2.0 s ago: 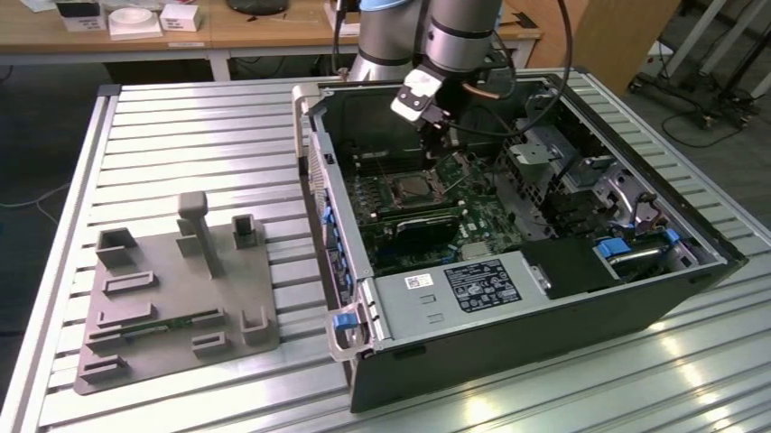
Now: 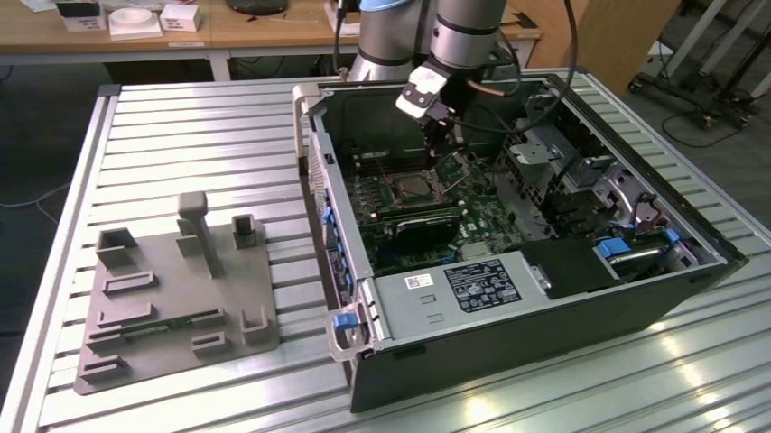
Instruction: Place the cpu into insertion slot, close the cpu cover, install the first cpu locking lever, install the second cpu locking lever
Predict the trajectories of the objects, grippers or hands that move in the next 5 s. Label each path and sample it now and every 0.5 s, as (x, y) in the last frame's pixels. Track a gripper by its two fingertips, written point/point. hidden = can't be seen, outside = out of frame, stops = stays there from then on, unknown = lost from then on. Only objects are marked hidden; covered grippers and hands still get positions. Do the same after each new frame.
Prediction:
gripper: (431, 167)/(431, 167) (432, 165)/(432, 165) (433, 162)/(433, 162) (434, 161)/(434, 160) (438, 160)/(438, 160) (439, 160)/(439, 160) (439, 161)/(439, 161) (440, 161)/(440, 161) (443, 160)/(442, 160) (446, 160)/(446, 160) (449, 159)/(449, 159)

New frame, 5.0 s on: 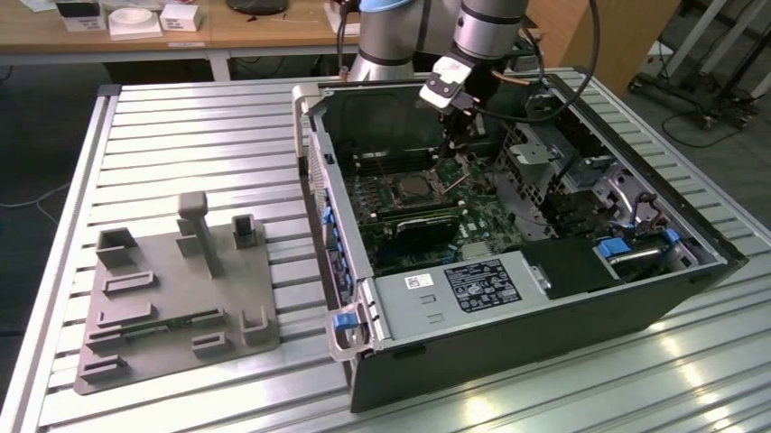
gripper: (449, 159)/(449, 159) (449, 158)/(449, 158) (449, 158)/(449, 157) (451, 157)/(451, 157) (456, 157)/(455, 156) (459, 156)/(459, 156) (463, 155)/(463, 155) (466, 155)/(466, 155) (469, 155)/(469, 155) stops

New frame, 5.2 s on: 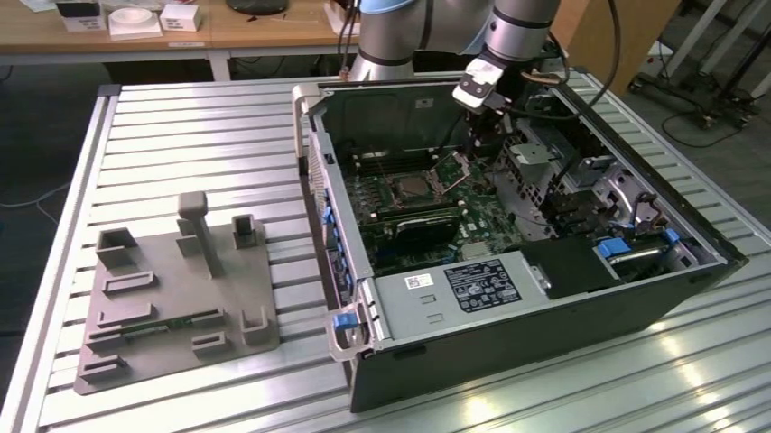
gripper: (473, 157)/(473, 157) (473, 159)/(473, 159) (472, 161)/(472, 161) (471, 164)/(471, 164) (472, 165)/(471, 165) (470, 166)/(470, 166) (466, 167)/(466, 167) (461, 168)/(461, 168) (458, 168)/(458, 168) (455, 169)/(455, 169) (452, 170)/(452, 170)

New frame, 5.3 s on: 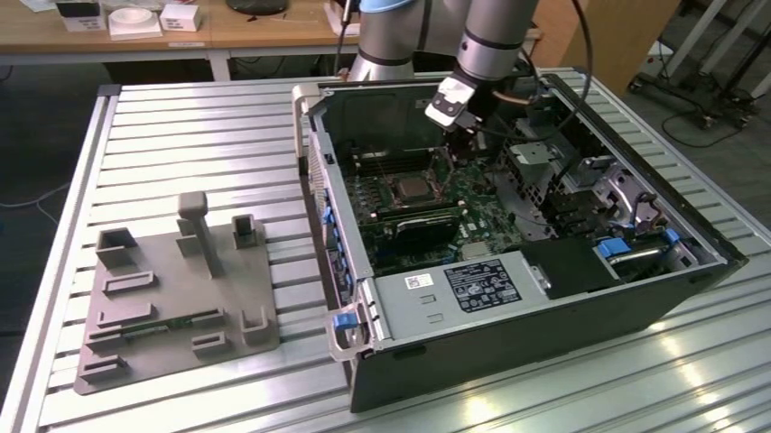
metal CPU socket cover: (440, 168) (438, 168) (436, 168) (434, 167) (432, 167) (432, 167) (432, 167) (431, 167) (429, 167) stops
gripper: (451, 171)/(451, 171) (447, 172)/(447, 172) (443, 173)/(443, 172) (440, 173)/(440, 173) (439, 173)/(438, 173) (438, 173)/(438, 173) (438, 174)/(438, 173) (435, 174)/(435, 174) (432, 175)/(432, 175) (429, 176)/(429, 176) (423, 178)/(422, 178)

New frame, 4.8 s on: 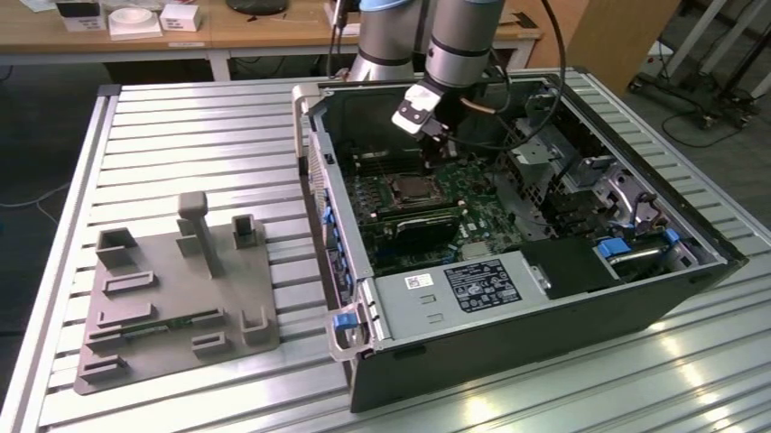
gripper: (426, 177)/(425, 177) (420, 179)/(420, 179) (416, 180)/(416, 180) (412, 181)/(412, 181) (408, 182)/(408, 182) (405, 184)/(405, 184) (403, 184)/(403, 184) (402, 184)/(402, 184) (400, 185)/(400, 185) stops

